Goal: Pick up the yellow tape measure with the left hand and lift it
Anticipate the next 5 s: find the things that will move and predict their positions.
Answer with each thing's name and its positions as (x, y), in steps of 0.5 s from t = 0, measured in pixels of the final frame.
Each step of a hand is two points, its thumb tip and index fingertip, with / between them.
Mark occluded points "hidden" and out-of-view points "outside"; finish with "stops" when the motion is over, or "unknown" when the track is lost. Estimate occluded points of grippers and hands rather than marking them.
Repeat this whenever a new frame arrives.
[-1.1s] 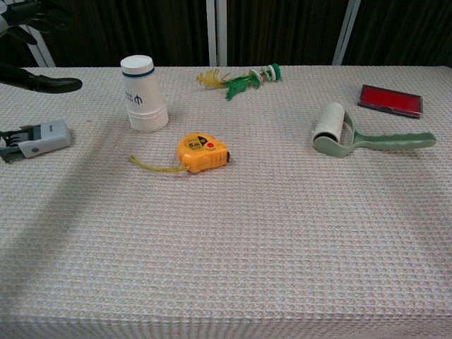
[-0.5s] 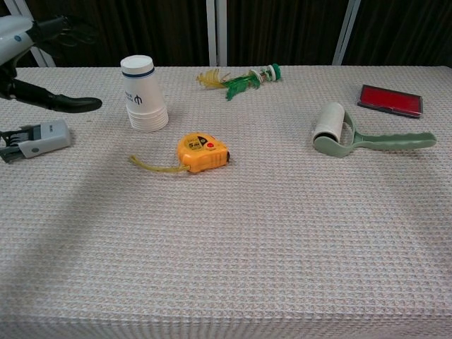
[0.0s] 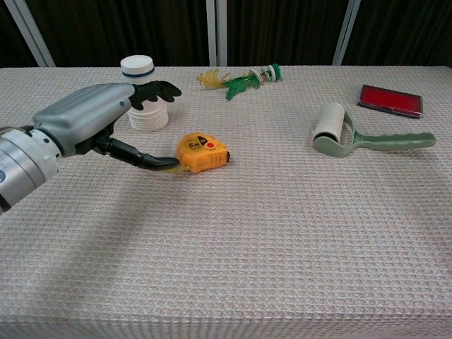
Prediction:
yellow tape measure: (202, 152) (202, 152) (202, 152) (202, 152) (202, 152) (200, 151) (200, 134) (208, 96) (223, 73) (239, 60) (245, 52)
left hand: (178, 162)/(180, 93) (202, 172)/(197, 119) (204, 164)/(192, 127) (215, 154)/(195, 130) (214, 164)/(197, 135) (206, 168)/(199, 134) (204, 156)/(204, 116) (216, 117)/(208, 80) (234, 89)/(216, 60) (253, 72)/(228, 51) (260, 64)/(234, 44)
right hand: outside outside outside outside outside outside outside outside outside (311, 42)/(304, 5) (282, 35)/(276, 11)

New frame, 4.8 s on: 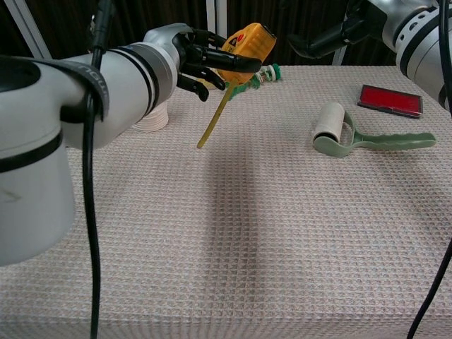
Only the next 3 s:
yellow tape measure: (245, 54) (244, 49) (244, 52) (246, 54) (247, 54) (242, 56) (230, 83)
left hand: (260, 65)/(234, 46) (261, 61)/(234, 42) (262, 62)/(235, 44) (264, 64)/(237, 48) (261, 65)/(235, 49) (256, 66)/(230, 51) (242, 94)/(218, 77)
right hand: (290, 38)/(282, 7) (271, 31)/(266, 18) (268, 30)/(264, 18) (267, 29)/(268, 21) (274, 24)/(280, 18) (282, 5)/(286, 0) outside

